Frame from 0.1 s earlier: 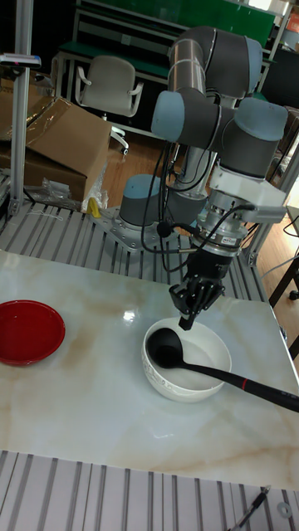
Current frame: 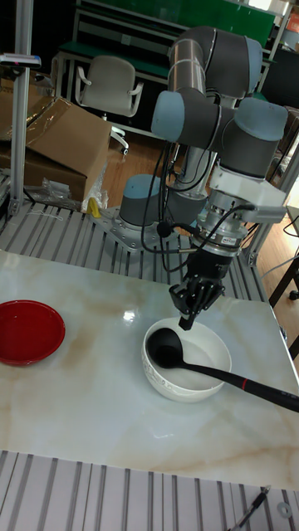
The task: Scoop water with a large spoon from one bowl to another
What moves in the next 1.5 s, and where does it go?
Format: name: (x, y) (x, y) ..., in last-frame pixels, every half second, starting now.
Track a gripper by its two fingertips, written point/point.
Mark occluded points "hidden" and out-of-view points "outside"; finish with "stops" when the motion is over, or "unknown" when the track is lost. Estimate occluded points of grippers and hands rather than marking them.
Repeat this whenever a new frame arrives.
gripper: (185, 328)/(185, 328) (179, 318)/(179, 318) (164, 307)/(164, 307) (152, 299)/(152, 299)

